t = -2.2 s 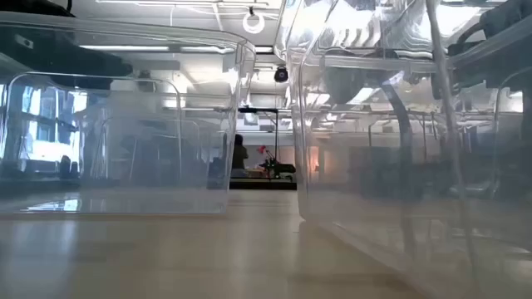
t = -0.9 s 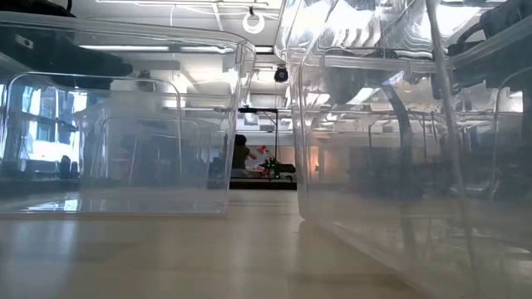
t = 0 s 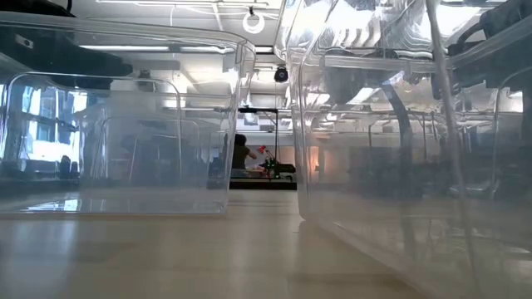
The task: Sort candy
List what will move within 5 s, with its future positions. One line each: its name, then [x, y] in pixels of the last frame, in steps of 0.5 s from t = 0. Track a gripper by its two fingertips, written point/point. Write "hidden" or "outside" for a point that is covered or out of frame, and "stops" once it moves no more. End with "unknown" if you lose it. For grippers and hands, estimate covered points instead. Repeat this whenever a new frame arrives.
clear plastic bin: [112, 121] [112, 121] [112, 121] [112, 121] [112, 121] [112, 121] [112, 121] [113, 121] [129, 123] [190, 135] [212, 142]
robot's left gripper: [133, 70]/[124, 65] [133, 70]/[124, 64] [133, 70]/[124, 64] outside outside outside outside [172, 48]/[172, 48] [215, 133]/[215, 133] [243, 119]/[243, 119] [225, 107]/[225, 107]
robot's right gripper: [446, 52]/[446, 52] [446, 52]/[446, 52] [446, 52]/[446, 52] [446, 52]/[446, 52] [430, 51]/[430, 51] [423, 27]/[423, 27] outside outside outside stops

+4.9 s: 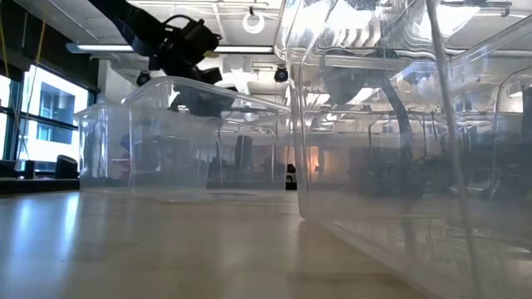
clear plastic bin: [212, 142] [212, 142] [209, 144] [206, 145] [202, 148] [199, 149] stops
clear plastic bin: [141, 148] [141, 148] [138, 148] [136, 148] [126, 149] [118, 149] [118, 149] [118, 149] [115, 149] [111, 149] [111, 149]
robot's left gripper: [222, 121]/[222, 121] [229, 100]/[229, 100] [231, 133]/[231, 133] [224, 124]/[224, 124] [202, 127]/[202, 127] [187, 126]/[187, 126] [216, 105]/[216, 105] [204, 135]/[204, 135] [185, 135]/[185, 135] [204, 97]/[204, 97] outside
robot's right gripper: outside outside outside outside outside outside outside [314, 1]/[314, 1] outside outside outside

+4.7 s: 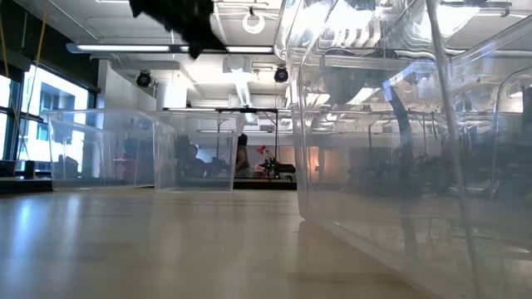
clear plastic bin: [424, 133] [424, 133] [404, 130] [364, 129] [338, 135] [334, 137] [334, 137] [329, 139] [319, 144] [310, 149] [308, 150]
robot's left gripper: [229, 42]/[229, 42] outside outside outside outside outside [220, 8]/[220, 8] [208, 42]/[208, 42] [196, 58]/[196, 58] [202, 54]/[202, 54] [220, 18]/[220, 18]
robot's right gripper: outside [443, 9]/[443, 9] [346, 105]/[346, 105] [315, 123]/[315, 123] [287, 85]/[287, 85] [310, 23]/[310, 23] [432, 77]/[432, 77] [341, 90]/[341, 90] [299, 95]/[299, 95] [278, 92]/[278, 92] [359, 85]/[359, 85]

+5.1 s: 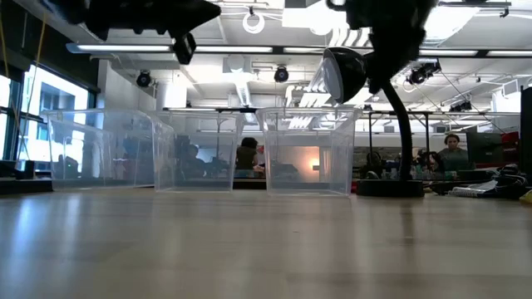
clear plastic bin: [308, 150] [304, 150] [287, 150] stops
robot's left gripper: [221, 13]/[221, 13] [218, 25]/[218, 25] [217, 31]/[217, 31] [216, 35]/[216, 35] [209, 37]/[209, 37] [212, 48]/[212, 48] [213, 49]/[213, 49] [212, 48]/[212, 48] [202, 33]/[202, 33] [204, 35]/[204, 35] [204, 40]/[204, 40]
robot's right gripper: [374, 94]/[374, 94] [358, 132]/[358, 132] [362, 109]/[362, 109] [457, 145]/[457, 145] [453, 146]/[453, 146] [427, 157]/[427, 157] [423, 163]/[428, 165] [389, 138]/[395, 143] [394, 156]/[402, 158] [401, 183]/[409, 183] [406, 191]/[414, 191]

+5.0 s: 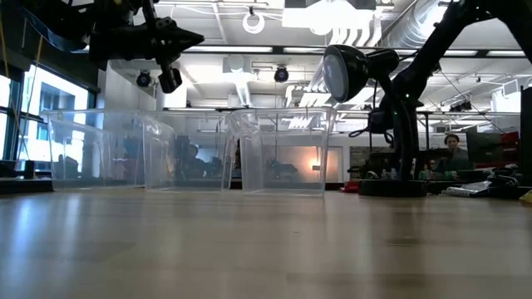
yellow wrapped candy: hidden hidden [387, 162] [342, 101] [305, 61] [278, 131] [272, 184] [277, 187] stops
robot's right gripper: [406, 191]/[414, 191] [408, 199]/[409, 199] [392, 165]/[392, 165] [350, 103]/[350, 103] [287, 49]/[287, 49] [280, 62]/[282, 65] [313, 42]/[323, 46] [372, 109]/[385, 112] [371, 165]/[385, 170] [355, 178]/[369, 185] [357, 181]/[358, 182]

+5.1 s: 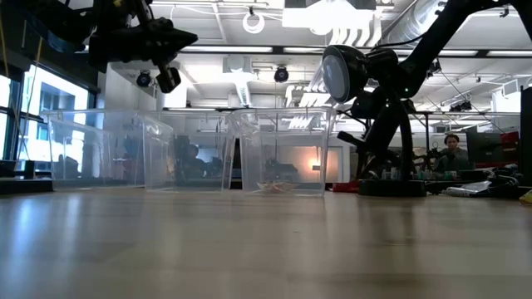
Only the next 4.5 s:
red wrapped candy: [347, 187] [347, 187] [343, 187] [350, 188] [352, 188] [353, 186] [356, 181] [358, 133] hidden hidden
robot's left gripper: [197, 38]/[197, 38] [193, 34]/[193, 34] [193, 34]/[193, 34] [194, 34]/[194, 34] [195, 35]/[195, 35] [195, 36]/[195, 36] [195, 36]/[195, 36] [197, 35]/[197, 35] [214, 1]/[214, 1] [245, 10]/[245, 5]
robot's right gripper: [356, 182]/[357, 182] [352, 178]/[355, 180] [350, 177]/[366, 184] [367, 172]/[384, 178] [354, 183]/[371, 189] [364, 187]/[365, 187] [366, 167]/[366, 168] [367, 120]/[367, 120] [359, 75]/[359, 75] [343, 19]/[343, 19]

